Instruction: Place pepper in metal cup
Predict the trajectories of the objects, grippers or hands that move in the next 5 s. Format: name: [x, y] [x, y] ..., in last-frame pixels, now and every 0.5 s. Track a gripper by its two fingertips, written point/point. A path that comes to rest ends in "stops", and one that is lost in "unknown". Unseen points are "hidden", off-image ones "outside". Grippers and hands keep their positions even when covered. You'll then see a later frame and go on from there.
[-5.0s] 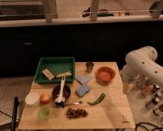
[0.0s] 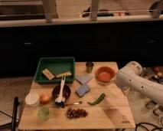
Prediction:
green chili pepper: [98, 100] [98, 100] [98, 100] [98, 100] [98, 100] [98, 100] [98, 100] [99, 98] [100, 96] [101, 94] [101, 92]
robot's right gripper: [126, 95]/[112, 82] [123, 97]/[108, 84] [114, 99]/[100, 86] [111, 101]/[98, 87] [110, 104]/[98, 90] [107, 106]/[95, 92] [103, 105]/[95, 96] [100, 102]/[99, 100] [102, 101]/[102, 100] [105, 98]/[104, 97] [104, 92]/[103, 91]

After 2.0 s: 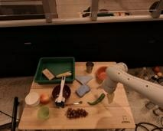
green chili pepper: [98, 100] [98, 100] [98, 100] [99, 98] [100, 96] [101, 94] [101, 92] [100, 90] [99, 88] [98, 86] [97, 83]
robot's right gripper: [110, 104]/[98, 90] [107, 106]/[95, 92] [103, 105]/[95, 96] [100, 102]/[99, 100] [102, 101]/[102, 100] [105, 98]/[104, 97] [104, 92]/[103, 91] [104, 89]/[103, 89] [103, 86]/[102, 85] [102, 83]/[101, 82] [101, 81]/[100, 80]

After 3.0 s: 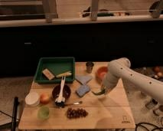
green chili pepper: [101, 92] [100, 90] [99, 88] [98, 86] [97, 83] [96, 81] [95, 79] [94, 77] [93, 74] [92, 72] [91, 70]
robot's right gripper: [104, 92]/[103, 91] [104, 89]/[103, 89] [103, 86]/[102, 85] [102, 83]/[101, 82] [101, 81]/[100, 80] [100, 79]/[100, 78] [100, 77]/[99, 77] [98, 75]/[98, 74] [97, 73]/[96, 72] [95, 71]/[95, 70] [94, 70]/[93, 69]

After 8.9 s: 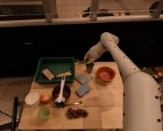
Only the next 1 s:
robot's right gripper: [86, 62]/[86, 61] [87, 61]/[87, 60] [89, 65]/[85, 58]

